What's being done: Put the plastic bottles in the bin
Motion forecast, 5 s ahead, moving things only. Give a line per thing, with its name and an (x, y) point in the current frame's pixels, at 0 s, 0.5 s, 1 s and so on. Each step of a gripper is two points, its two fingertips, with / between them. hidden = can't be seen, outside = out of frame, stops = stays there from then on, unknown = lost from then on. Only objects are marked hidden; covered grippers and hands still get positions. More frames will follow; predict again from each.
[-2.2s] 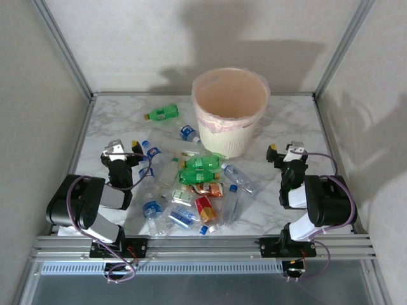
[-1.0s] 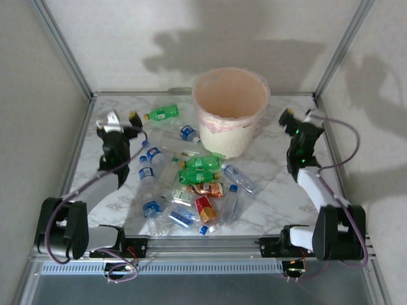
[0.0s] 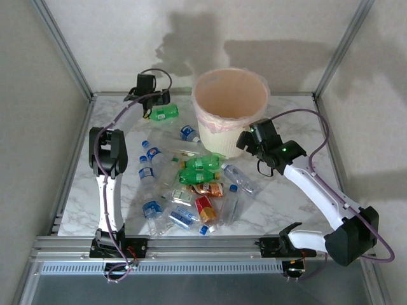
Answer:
green bottle with yellow cap: (162, 113) (159, 116) (156, 118) (153, 121) (150, 125) (149, 128) (150, 128) (151, 133) (149, 135) (163, 116) (182, 91)
robot's left gripper: (146, 97)/(166, 96) (156, 104)/(175, 105) (152, 108)/(171, 109) (139, 116)/(158, 113) (131, 118)/(150, 109) (140, 120)/(153, 105) (137, 123)/(153, 110) (135, 132)/(153, 125) (136, 137)/(151, 129) (138, 135)/(150, 127) (135, 103)/(146, 92)
robot's right gripper: (244, 141)/(266, 150) (238, 141)/(260, 151) (236, 142)/(258, 151) (234, 142)/(257, 151) (234, 142)/(257, 150) (235, 142)/(258, 151) (236, 143)/(259, 152) (237, 142)/(260, 151) (239, 141)/(262, 150) (242, 141)/(265, 150) (250, 140)/(272, 150)

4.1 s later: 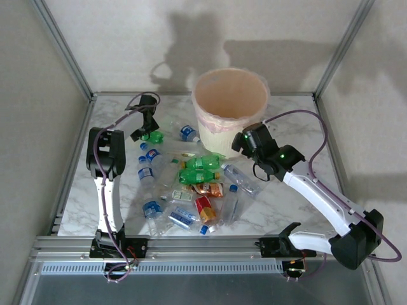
green bottle with yellow cap: (149, 135) (167, 111) (185, 87) (203, 62) (218, 87) hidden hidden hidden hidden hidden hidden
clear bottle with white cap: (241, 180) (241, 180) (241, 180) (241, 180) (241, 180) (241, 180) (241, 178) (247, 177) (253, 176) (264, 158) (265, 115)
robot's left gripper: (137, 136)/(151, 128) (139, 133)/(151, 126) (135, 88)/(146, 75) (194, 58)/(206, 47) (210, 83)/(229, 73) (196, 69)/(220, 60) (147, 93)/(166, 81) (148, 108)/(166, 97) (149, 111)/(168, 99) stops
robot's right gripper: (240, 141)/(263, 150) (244, 140)/(266, 150) (251, 139)/(274, 150) (254, 144)/(276, 156) (254, 158)/(276, 170) (240, 171)/(262, 178) (234, 176)/(256, 181) (238, 180)/(256, 184) (248, 184)/(259, 187) (256, 172)/(266, 176) (264, 114)/(276, 120)

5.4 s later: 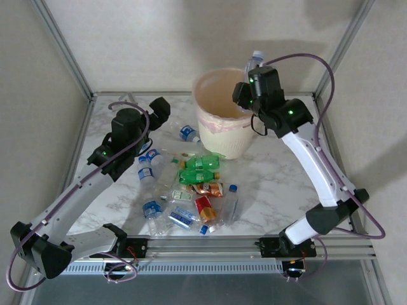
robot's left gripper: (144, 114)/(162, 101) (141, 120)/(158, 105) (145, 132)/(161, 116) (156, 145)/(168, 130) (167, 139)/(176, 124) (171, 147)/(181, 133) (168, 150)/(176, 138) (152, 140)/(159, 129) (151, 135)/(159, 124) (154, 140)/(162, 130) (158, 140)/(163, 134)
robot's right gripper: (240, 90)/(253, 94) (229, 88)/(248, 93) (229, 96)/(250, 101) (225, 127)/(244, 130) (229, 128)/(248, 132) (233, 130)/(252, 136) (234, 131)/(254, 136) stops

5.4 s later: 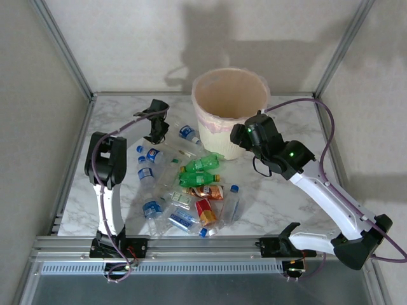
clear unlabelled bottle: (179, 146) (167, 124) (151, 95) (174, 100) (207, 112) (227, 120) stops
robot's left gripper: (158, 138)/(161, 133) (140, 114)/(143, 108) (113, 89)/(113, 82) (171, 53)/(173, 46) (212, 74)/(216, 66) (207, 72)/(213, 59) (144, 74)/(158, 60) (134, 119)/(147, 107) (142, 133)/(152, 122) (139, 137)/(150, 127) (140, 143)/(152, 131)
robot's right gripper: (237, 131)/(256, 137) (242, 129)/(261, 136) (249, 130)/(268, 138) (254, 138)/(272, 147) (258, 141)/(276, 151) (258, 140)/(277, 151) (244, 153)/(263, 161) (229, 192)/(250, 198) (223, 204)/(244, 209) (224, 205)/(243, 210) (228, 202)/(240, 205)

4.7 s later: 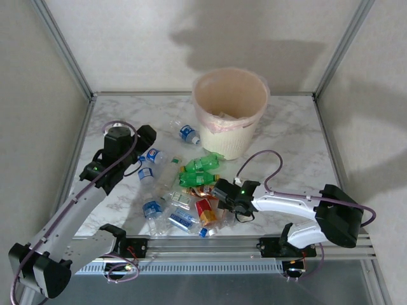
clear bottle with blue cap: (231, 206) (233, 205) (247, 182) (250, 128) (249, 88) (237, 100) hidden hidden hidden hidden hidden
large water bottle with blue label: (153, 214) (153, 214) (153, 214) (153, 214) (153, 214) (153, 214) (153, 214) (153, 214) (153, 214) (153, 214) (154, 202)
robot's left gripper: (140, 140)/(151, 130) (140, 143)/(152, 131) (136, 141)/(148, 129) (136, 141)/(148, 128) (133, 147)/(146, 135) (129, 161)/(142, 149) (132, 170)/(146, 159) (142, 191)/(157, 184) (141, 208)/(158, 202) (145, 210)/(159, 204) (147, 197)/(160, 191)
robot's right gripper: (225, 203)/(242, 207) (228, 200)/(239, 204) (242, 176)/(253, 181) (251, 125)/(265, 130) (245, 78)/(259, 83) (232, 82)/(247, 87) (228, 86)/(247, 93) (233, 105)/(252, 113) (234, 117)/(252, 124) (236, 121)/(254, 128) (233, 124)/(251, 131)

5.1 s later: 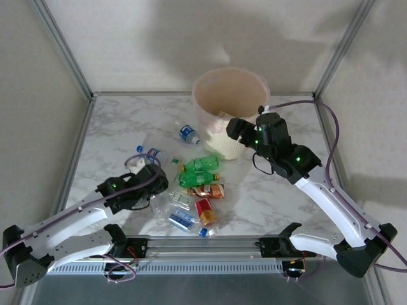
large water bottle with blue label: (155, 194) (162, 143) (184, 98) (207, 86) (227, 87) (242, 108) stops
robot's left gripper: (148, 185)/(162, 179) (154, 134)/(165, 125) (179, 89)/(188, 79) (207, 76)/(216, 66) (214, 78)/(227, 66) (205, 75)/(222, 63) (144, 102)/(165, 89) (131, 139)/(146, 126) (133, 144)/(149, 130) (131, 147)/(146, 133) (130, 147)/(145, 133)
robot's right gripper: (232, 124)/(249, 131) (215, 127)/(232, 130) (219, 127)/(238, 131) (228, 138)/(246, 143) (230, 143)/(248, 148) (228, 149)/(247, 153) (206, 191)/(226, 187) (181, 218)/(198, 207) (174, 225)/(189, 212) (178, 229)/(191, 215) (177, 224)/(186, 215)

